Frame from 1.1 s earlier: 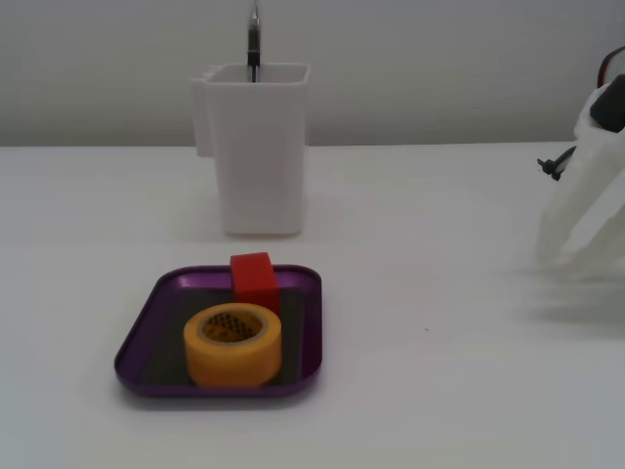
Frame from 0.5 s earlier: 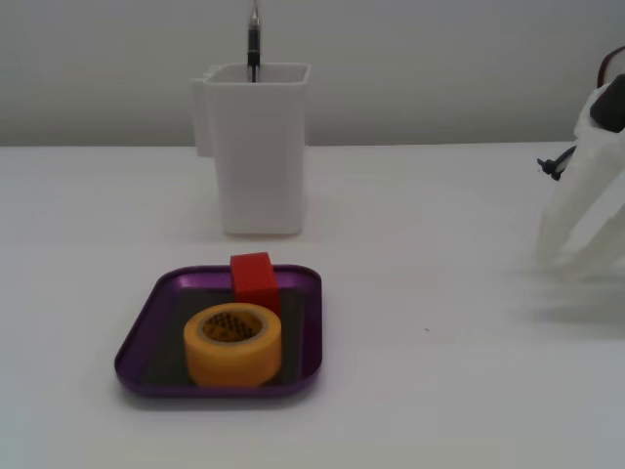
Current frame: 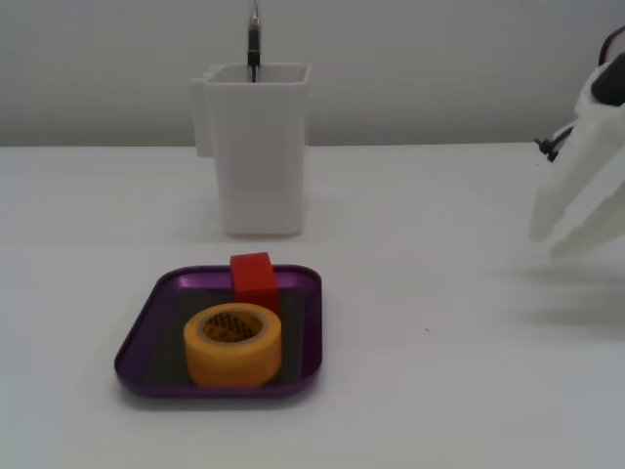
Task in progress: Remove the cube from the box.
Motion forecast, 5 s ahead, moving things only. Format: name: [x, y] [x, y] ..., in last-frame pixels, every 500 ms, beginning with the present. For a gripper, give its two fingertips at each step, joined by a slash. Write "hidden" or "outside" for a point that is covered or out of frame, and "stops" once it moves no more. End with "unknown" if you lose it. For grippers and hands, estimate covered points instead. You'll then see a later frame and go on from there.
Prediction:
red block: [255, 286] [255, 286] [255, 286] [258, 286] [265, 286] [263, 234] [335, 234] [426, 250] [457, 267] [449, 284] [432, 285]
white robot gripper: [536, 239]/[553, 256] [502, 175]/[528, 195] [371, 181]/[426, 198] [237, 228]/[305, 240] [237, 279]/[296, 282] [231, 236]/[291, 239] [302, 235]/[362, 237] [392, 251]/[451, 251] [423, 267]/[482, 266] [414, 284]/[473, 282] [414, 145]/[463, 174]

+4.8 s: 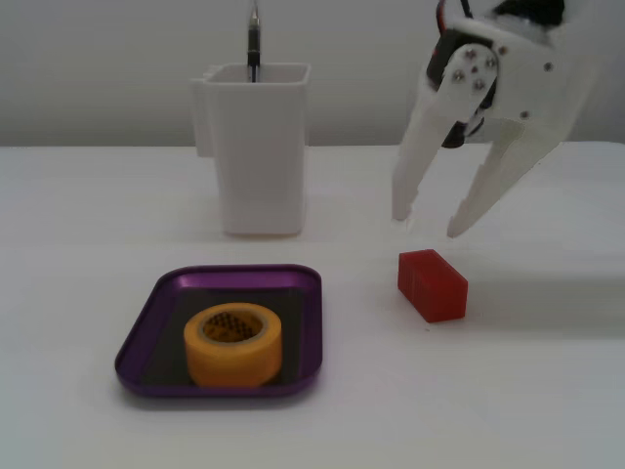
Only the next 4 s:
white robot gripper: [399, 219]/[452, 235] [436, 35]/[481, 82] [491, 173]/[527, 210] [514, 241]/[545, 264] [533, 250]/[545, 264] stops

